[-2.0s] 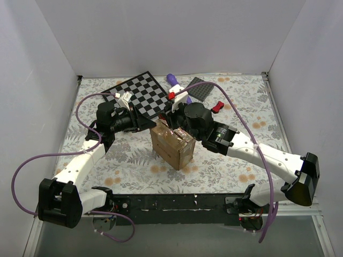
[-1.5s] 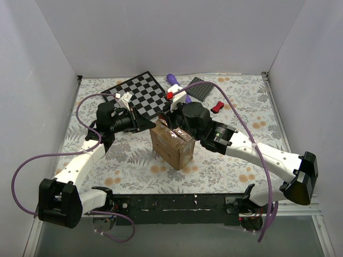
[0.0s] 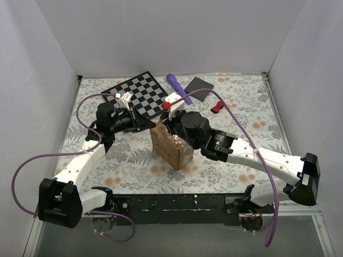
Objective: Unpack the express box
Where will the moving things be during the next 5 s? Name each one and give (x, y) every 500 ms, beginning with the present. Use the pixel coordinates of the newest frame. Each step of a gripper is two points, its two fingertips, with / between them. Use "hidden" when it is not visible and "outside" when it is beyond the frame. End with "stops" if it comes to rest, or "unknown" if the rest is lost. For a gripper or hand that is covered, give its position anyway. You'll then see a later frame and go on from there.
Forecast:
red and black utility knife: (168, 121) (168, 121) hidden hidden hidden (173, 127) (178, 129) (183, 132) (186, 135) (191, 137) (194, 139)
robot's right gripper: (162, 116)/(166, 113) (162, 116)/(165, 113) (161, 117)/(164, 114) (161, 117)/(164, 115) (163, 120)/(166, 117) (167, 122)/(170, 120) (171, 124)/(174, 121) (177, 126)/(180, 124) (180, 130)/(183, 127) (185, 133)/(188, 131) (188, 135)/(192, 132)

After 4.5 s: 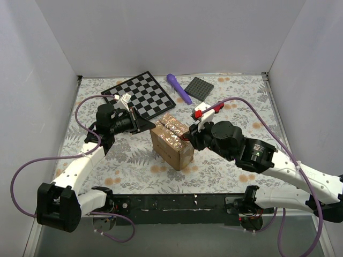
red and black utility knife: (191, 137) (194, 139) (196, 140) (197, 140) (198, 141) (198, 141) (199, 142) (200, 143) (201, 144) (208, 150) (217, 148)
robot's left gripper: (154, 125)/(154, 125) (153, 126)/(154, 125) (152, 126)/(153, 126) (152, 126)/(153, 126) (152, 126)/(153, 126) (149, 128)/(150, 128) (148, 129)/(149, 128) (148, 129)/(149, 128) (148, 128)/(149, 128) (148, 127)/(149, 127) (145, 125)/(148, 123)
robot's right gripper: (185, 133)/(188, 131) (188, 135)/(192, 132) (191, 137)/(194, 134) (193, 139)/(196, 136) (194, 139)/(198, 137) (194, 140)/(197, 137) (196, 142)/(199, 139) (197, 144)/(200, 141) (201, 147)/(204, 145) (207, 151)/(210, 148) (218, 154)/(221, 151)

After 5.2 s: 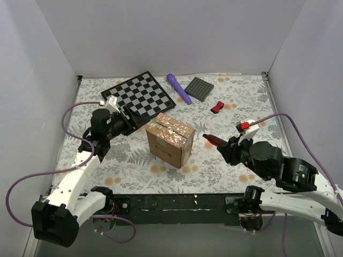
taped cardboard box: (170, 140) (170, 140) (170, 140) (169, 140) (170, 140) (170, 140) (167, 142) (166, 142) (165, 143) stops
red and black utility knife: (219, 142) (213, 142) (204, 149) hidden hidden (202, 126) hidden hidden hidden hidden hidden
robot's left gripper: (141, 124)/(149, 119) (135, 117)/(142, 110) (139, 125)/(146, 119) (143, 124)/(151, 118) (135, 122)/(142, 112) (152, 142)/(161, 130) (154, 141)/(164, 132) (151, 138)/(162, 130) (149, 136)/(158, 130) (149, 135)/(154, 132) (151, 133)/(153, 132)
robot's right gripper: (218, 147)/(221, 145) (210, 145)/(214, 144) (198, 151)/(201, 150) (196, 143)/(200, 143) (205, 132)/(209, 132) (195, 130)/(199, 130) (186, 143)/(190, 143) (184, 149)/(188, 149) (183, 150)/(187, 149) (180, 154)/(183, 153) (182, 154)/(186, 153)

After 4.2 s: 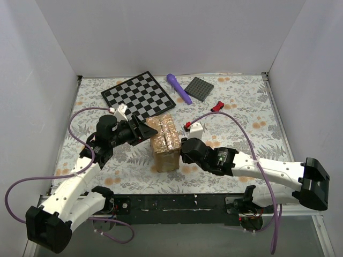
red and black utility knife: hidden hidden hidden hidden hidden hidden hidden hidden (180, 135) (179, 140) (176, 141)
robot's left gripper: (150, 136)/(157, 131) (150, 134)/(153, 132) (151, 133)/(153, 132) (151, 132)/(153, 131) (151, 133)/(153, 131) (151, 133)/(153, 132) (150, 133)/(153, 131) (137, 112)/(148, 104) (156, 113)/(157, 113) (167, 125)/(164, 131) (168, 134)/(167, 139)
robot's right gripper: (181, 152)/(184, 151) (181, 154)/(184, 153) (185, 147)/(188, 146) (178, 132)/(181, 128) (167, 153)/(168, 149) (163, 150)/(163, 145) (167, 153)/(168, 148) (177, 144)/(180, 140) (183, 138)/(186, 136) (181, 145)/(183, 143) (177, 146)/(179, 144)

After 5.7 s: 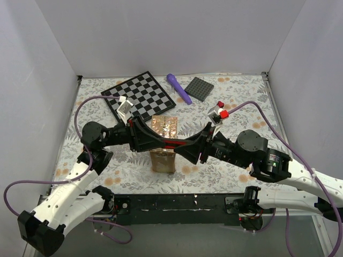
red and black utility knife: (173, 143) (177, 131) (171, 123) (169, 124) (168, 123) (167, 121) (168, 120) (176, 126) hidden hidden hidden
robot's left gripper: (166, 140)/(166, 143) (163, 128)/(162, 129) (156, 121)/(155, 121) (156, 123)/(155, 123) (157, 122)/(156, 123) (155, 121)/(154, 122) (155, 121)/(154, 122) (156, 125)/(154, 128) (150, 122)/(157, 123) (147, 133)/(159, 132) (146, 137)/(158, 136)
robot's right gripper: (174, 148)/(178, 142) (171, 141)/(180, 129) (165, 128)/(175, 118) (166, 118)/(171, 113) (162, 114)/(167, 108) (161, 111)/(162, 109) (157, 109)/(159, 107) (167, 118)/(169, 115) (181, 127)/(183, 123) (169, 146)/(170, 141) (160, 152)/(161, 146)

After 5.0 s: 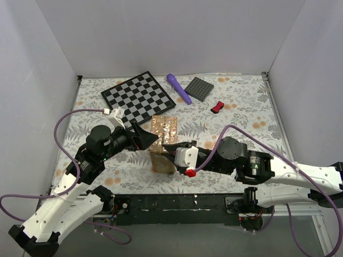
robot's left gripper: (146, 136)/(158, 136) (147, 139)/(157, 139) (150, 135)/(154, 135) (153, 135)/(155, 135) (154, 135)/(155, 135) (150, 136)/(160, 135) (149, 135)/(161, 131) (147, 131)/(158, 125) (153, 134)/(161, 131) (156, 135)/(159, 134) (157, 135)/(160, 134)
robot's right gripper: (161, 152)/(161, 146) (154, 152)/(154, 147) (151, 155)/(152, 149) (149, 160)/(149, 154) (149, 159)/(150, 154) (149, 153)/(151, 148) (173, 127)/(177, 123) (190, 118)/(194, 115) (181, 126)/(184, 124) (182, 123)/(185, 121) (182, 122)/(186, 120)

